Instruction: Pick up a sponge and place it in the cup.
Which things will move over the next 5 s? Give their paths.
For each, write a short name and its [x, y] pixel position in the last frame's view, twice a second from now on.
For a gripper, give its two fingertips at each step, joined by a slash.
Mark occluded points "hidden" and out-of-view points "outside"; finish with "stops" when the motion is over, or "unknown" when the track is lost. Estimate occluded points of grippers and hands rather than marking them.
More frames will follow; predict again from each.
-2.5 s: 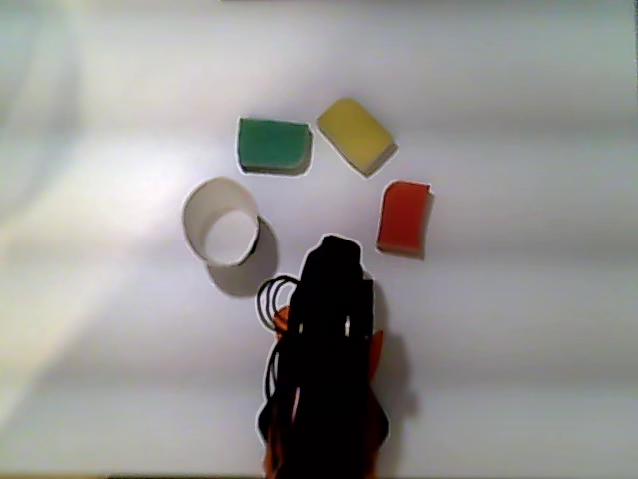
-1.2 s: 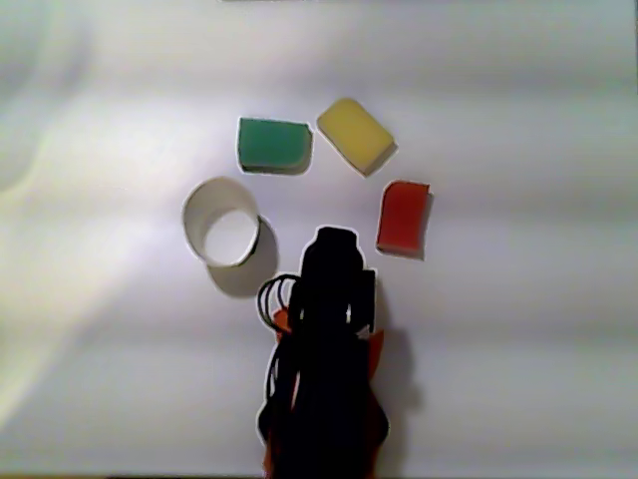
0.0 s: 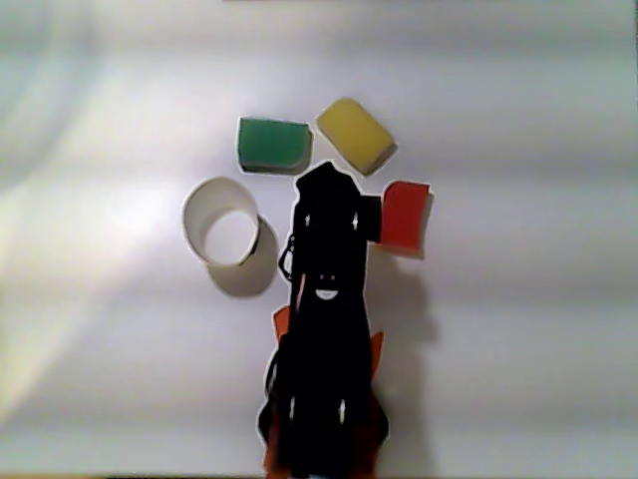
black robot gripper: [325, 166]/[334, 166] [332, 160]/[341, 161] [371, 143]/[381, 144] [383, 163]/[392, 165] [400, 163]/[409, 166] [404, 142]/[413, 144] [394, 172]/[408, 177] [391, 194]/[422, 206] [380, 216]/[425, 243] [367, 226]/[421, 260] [368, 226]/[423, 261]

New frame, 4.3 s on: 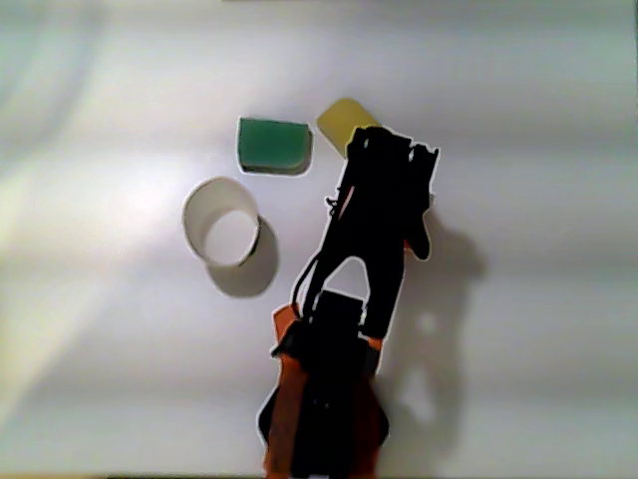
red sponge: [403, 217] [403, 217] [403, 217] [403, 217] hidden hidden hidden hidden [236, 196] [220, 209] [200, 217]
black robot gripper: [369, 224]/[422, 255] [365, 230]/[420, 267] [372, 222]/[427, 251] [379, 214]/[435, 235] [377, 214]/[412, 224] [379, 197]/[403, 203] [366, 167]/[390, 172] [293, 166]/[318, 166] [232, 187]/[257, 182] [208, 208]/[232, 203] [190, 216]/[214, 210]

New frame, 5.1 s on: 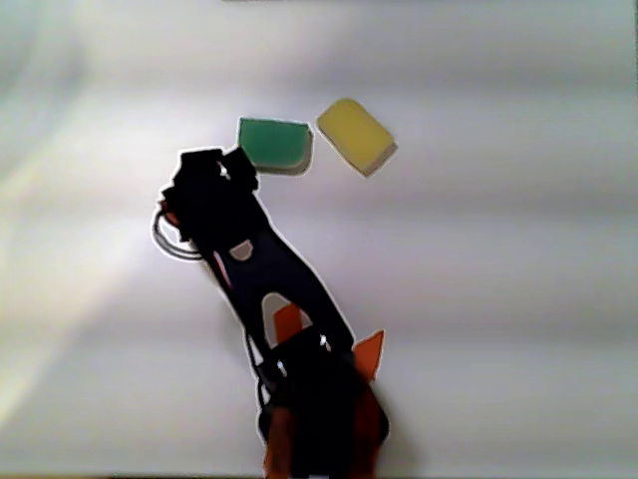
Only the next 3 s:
red sponge: [196, 218] [202, 223] [211, 226] [221, 230] stops
black robot gripper: [186, 218]/[210, 212] [190, 213]/[225, 199] [199, 193]/[236, 179] [210, 165]/[243, 154] [254, 145]/[278, 138] [299, 126]/[312, 123] [325, 114]/[333, 114]

